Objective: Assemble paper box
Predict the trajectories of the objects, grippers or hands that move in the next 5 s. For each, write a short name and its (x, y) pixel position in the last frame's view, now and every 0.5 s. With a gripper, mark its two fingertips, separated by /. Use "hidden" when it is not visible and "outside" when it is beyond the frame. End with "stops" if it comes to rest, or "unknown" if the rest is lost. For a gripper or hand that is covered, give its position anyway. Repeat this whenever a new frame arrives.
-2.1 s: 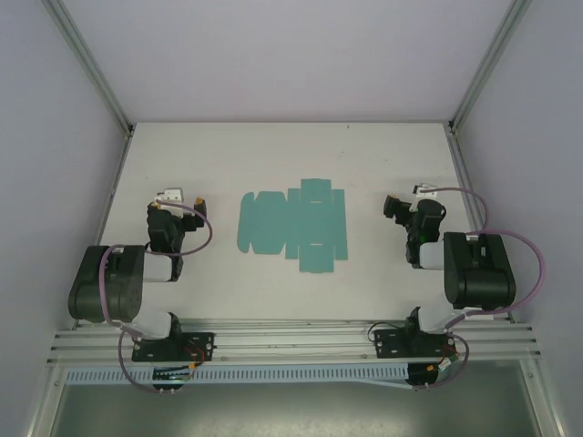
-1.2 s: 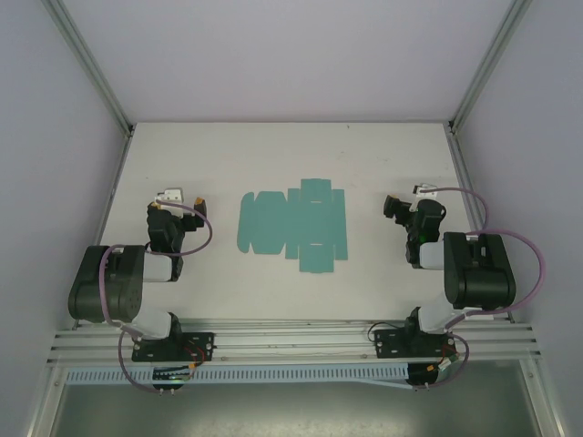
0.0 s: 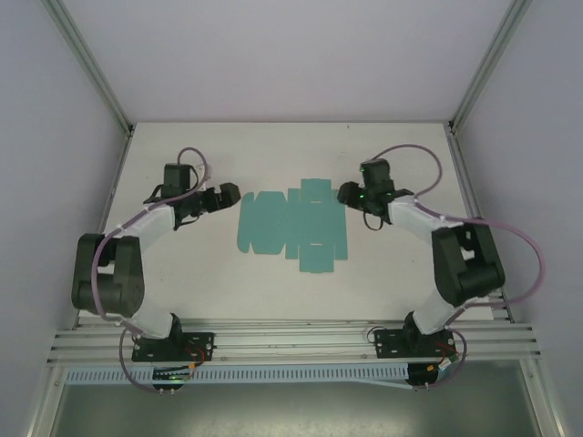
teal paper box blank: (296, 225) (297, 224) (298, 220) (300, 214) (303, 208) (302, 202) (298, 192) (294, 181) (292, 174) (295, 167) (293, 165)
robot's left gripper: (215, 199)/(238, 191) (230, 213)/(253, 204) (238, 216)/(260, 208) (244, 213)/(264, 203) (262, 189)/(273, 184) (268, 195)/(281, 191) (263, 192)/(268, 191) (261, 187)/(262, 187) (252, 173)/(253, 173) stops
robot's right gripper: (340, 191)/(350, 194) (332, 214)/(336, 215) (332, 209)/(335, 210) (336, 206)/(338, 206) (335, 204)/(337, 205) (329, 203)/(331, 204) (328, 204)/(330, 204) (331, 196)/(345, 198) (354, 187)/(363, 189) (345, 182)/(348, 182) (344, 175)/(344, 175)

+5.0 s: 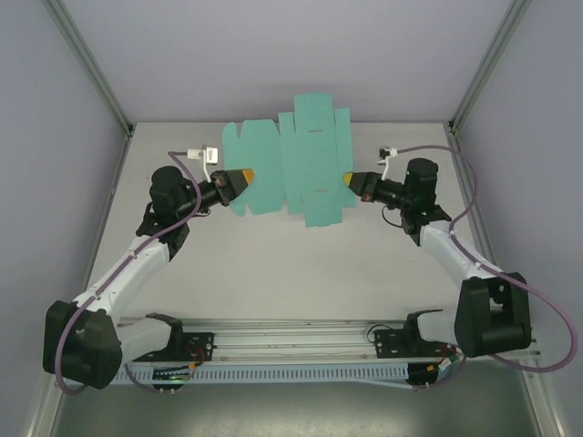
teal paper box blank: (292, 165) (295, 187) (301, 222) (299, 233) (295, 229) (294, 229) (293, 230) (290, 227) (282, 218) (277, 215) (281, 222)
robot's left gripper: (251, 170)/(252, 170) (225, 200)/(250, 194) (239, 201)/(262, 197) (243, 189)/(262, 182) (259, 170)/(274, 165) (269, 184)/(285, 180) (269, 186)/(284, 180) (276, 177)/(287, 167) (286, 181)/(294, 170) (239, 186)/(262, 186) (246, 201)/(262, 206)
robot's right gripper: (344, 175)/(344, 175) (339, 184)/(339, 184) (327, 192)/(327, 192) (315, 192)/(316, 192) (310, 189)/(310, 189) (310, 188)/(310, 188) (309, 190)/(309, 190) (309, 191)/(309, 191) (307, 189)/(307, 189) (316, 181)/(316, 181) (315, 189)/(315, 189)

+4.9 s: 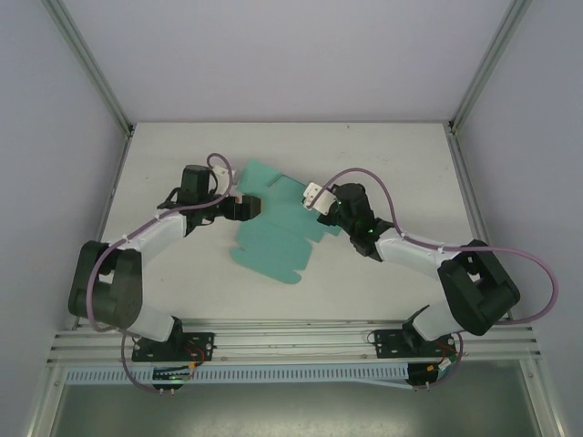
teal paper box blank: (281, 222) (281, 221) (280, 218) (280, 220) (280, 221) (281, 223) (285, 227) (287, 234) (287, 235) (284, 237) (284, 239)
robot's left gripper: (239, 197)/(261, 201) (255, 202)/(266, 207) (260, 202)/(266, 204) (264, 204)/(271, 207) (257, 203)/(267, 206) (252, 205)/(261, 207) (266, 214)/(267, 214) (271, 219)/(277, 221) (273, 215)/(277, 216) (267, 219)/(276, 220) (262, 215)/(274, 216)
robot's right gripper: (317, 190)/(317, 190) (315, 188)/(315, 188) (314, 190)/(314, 190) (313, 191)/(313, 191) (313, 191)/(313, 191) (316, 193)/(316, 193) (316, 195)/(317, 195) (313, 196)/(313, 196) (307, 207)/(307, 207) (304, 209)/(304, 209) (308, 206)/(308, 206)

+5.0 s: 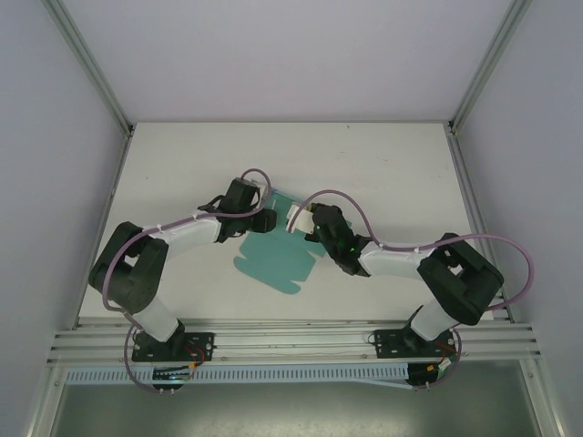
teal paper box blank: (284, 239) (284, 239) (281, 240) (285, 227) (284, 225) (283, 224) (283, 222) (282, 222) (281, 230) stops
robot's left gripper: (262, 214)/(274, 216) (276, 220)/(282, 221) (269, 216)/(288, 218) (260, 243)/(263, 243) (269, 240)/(269, 240) (258, 236)/(270, 236) (219, 163)/(245, 174) (242, 167)/(252, 188) (243, 156)/(249, 179) (247, 165)/(249, 188) (247, 176)/(247, 188)
robot's right gripper: (308, 206)/(308, 206) (304, 207)/(304, 207) (301, 208)/(301, 208) (301, 194)/(301, 194) (296, 204)/(296, 204) (296, 202)/(296, 202) (296, 199)/(296, 199) (297, 196)/(297, 196) (298, 201)/(298, 201) (295, 194)/(295, 194) (293, 190)/(293, 190)

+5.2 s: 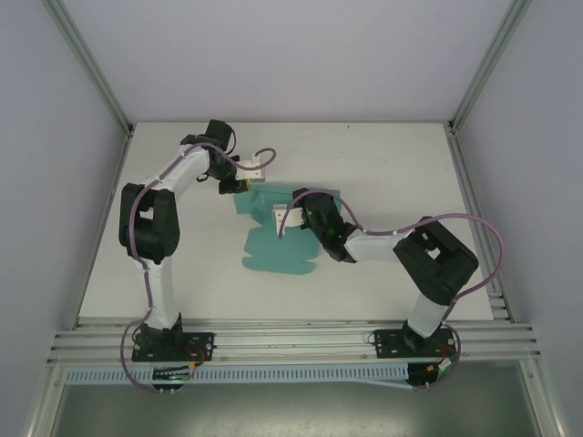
teal paper box blank: (284, 227) (288, 226) (292, 224) (295, 223) (296, 225) (296, 226) (298, 226) (302, 226) (305, 228) (304, 228) (302, 224)
robot's left gripper: (247, 184)/(247, 186) (246, 184)/(246, 184) (258, 191)/(258, 191) (267, 199)/(268, 199) (248, 200)/(266, 200) (208, 194)/(229, 190) (254, 216)/(264, 218) (268, 208)/(279, 213) (267, 220)/(276, 223) (251, 211)/(264, 215) (254, 206)/(266, 210)
robot's right gripper: (293, 190)/(293, 190) (293, 187)/(293, 187) (299, 187)/(299, 186) (305, 193)/(305, 193) (308, 197)/(308, 197) (308, 197)/(308, 197) (310, 196)/(310, 196) (314, 195)/(314, 195) (316, 195)/(316, 195) (313, 189)/(313, 189) (312, 189)/(312, 189)

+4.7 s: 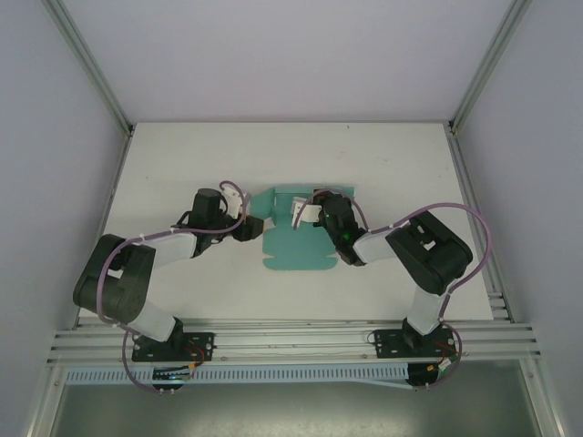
robot's left gripper: (251, 215)/(264, 220) (251, 204)/(257, 206) (261, 196)/(261, 196) (265, 196)/(266, 196) (221, 196)/(253, 196) (231, 197)/(253, 197) (266, 209)/(278, 215) (230, 191)/(257, 195) (222, 201)/(241, 199) (256, 200)/(270, 204) (263, 211)/(275, 215)

